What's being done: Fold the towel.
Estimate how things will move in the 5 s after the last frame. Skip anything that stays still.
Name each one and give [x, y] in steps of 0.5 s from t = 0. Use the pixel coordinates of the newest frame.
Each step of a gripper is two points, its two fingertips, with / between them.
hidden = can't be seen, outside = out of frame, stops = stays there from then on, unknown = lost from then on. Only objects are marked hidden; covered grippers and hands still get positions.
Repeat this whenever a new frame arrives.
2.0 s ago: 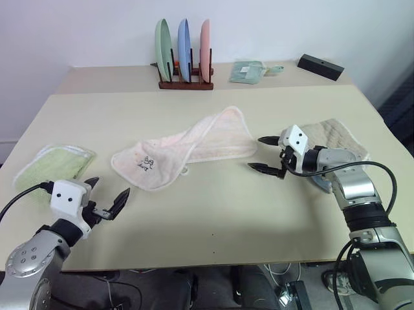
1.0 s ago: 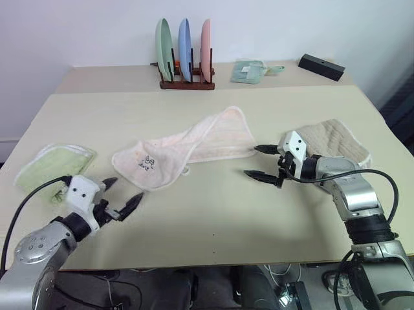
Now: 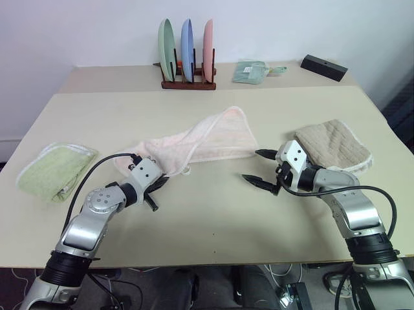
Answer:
pink towel: [188, 149] [168, 170] [158, 184] [160, 176] [166, 128] [168, 117] [185, 172] [179, 172] [174, 172] stops
left gripper: [166, 174]/[169, 177] [135, 216]/[138, 218] [114, 230]/[117, 234] [109, 211]/[113, 214] [84, 119]/[87, 121] [78, 127]/[81, 131] [100, 200]/[104, 203] [102, 186]/[106, 188] [96, 176]/[107, 180] [84, 162]/[113, 173] [136, 158]/[159, 179]
right gripper: [255, 152]/[242, 175] [251, 127]/[238, 152] [225, 125]/[224, 148] [222, 129]/[224, 137] [247, 85]/[247, 89] [269, 101]/[269, 105] [271, 174]/[272, 177] [255, 152]/[256, 156] [253, 129]/[251, 141] [274, 116]/[261, 140] [254, 169]/[241, 175]

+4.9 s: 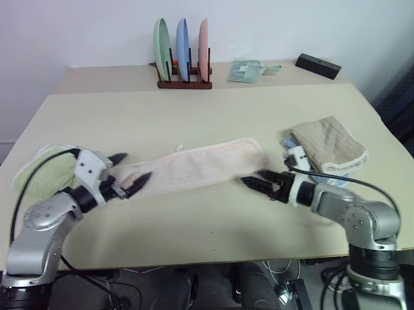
pink towel: [177, 171] [175, 171] [175, 171] [173, 172] [173, 172] [173, 172] [172, 172] [172, 171] [209, 161] [196, 170] [190, 172]
left gripper: [127, 154]/[152, 172] [169, 178]/[187, 204] [140, 174]/[160, 198] [98, 155]/[125, 171] [84, 148]/[114, 164] [86, 156]/[114, 174] [74, 156]/[100, 168] [79, 136]/[111, 149] [149, 153]/[172, 171] [160, 160]/[181, 178] [152, 167]/[174, 183]
right gripper: [256, 172]/[241, 178] [245, 158]/[243, 160] [245, 154]/[243, 156] [242, 154]/[240, 156] [240, 154]/[238, 156] [240, 154]/[238, 156] [240, 154]/[238, 156] [250, 158]/[249, 160] [281, 134]/[280, 137] [228, 167]/[225, 172] [212, 172]/[206, 190]

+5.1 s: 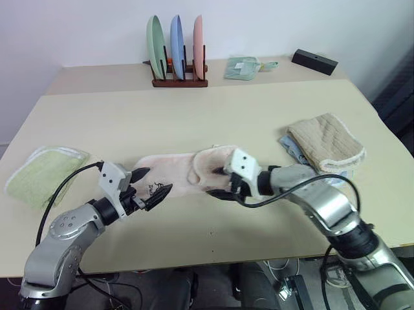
pink towel: [190, 172] [190, 173] [191, 173] [194, 172] [197, 172] [157, 167] [184, 169] stops
left gripper: [150, 169]/[173, 184] [144, 183]/[167, 190] [138, 198]/[160, 196] [140, 193]/[152, 184] [146, 176]/[149, 175] [101, 150]/[104, 150] [203, 167]/[207, 169] [193, 155]/[209, 162] [172, 149]/[186, 157] [161, 154]/[164, 155] [170, 166]/[174, 167]
right gripper: [212, 171]/[206, 192] [214, 153]/[206, 174] [216, 135]/[207, 156] [220, 125]/[209, 152] [219, 145]/[211, 172] [228, 153]/[221, 179] [227, 158]/[219, 182] [230, 159]/[222, 183] [220, 153]/[215, 169] [198, 155]/[197, 158] [198, 165]/[195, 176]

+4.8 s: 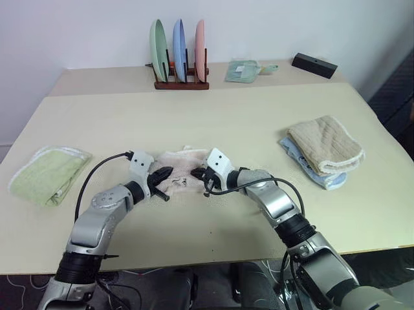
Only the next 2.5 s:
pink towel: [182, 170] [185, 170] [172, 163] [95, 133] [34, 138] [38, 156]
left gripper: [170, 167]/[173, 169] [171, 165]/[174, 166] [167, 158]/[171, 158] [84, 132]/[88, 132] [19, 137]/[23, 137] outside
right gripper: [192, 170]/[191, 173] [207, 158]/[203, 180] [217, 154]/[210, 186] [220, 155]/[212, 187] stops

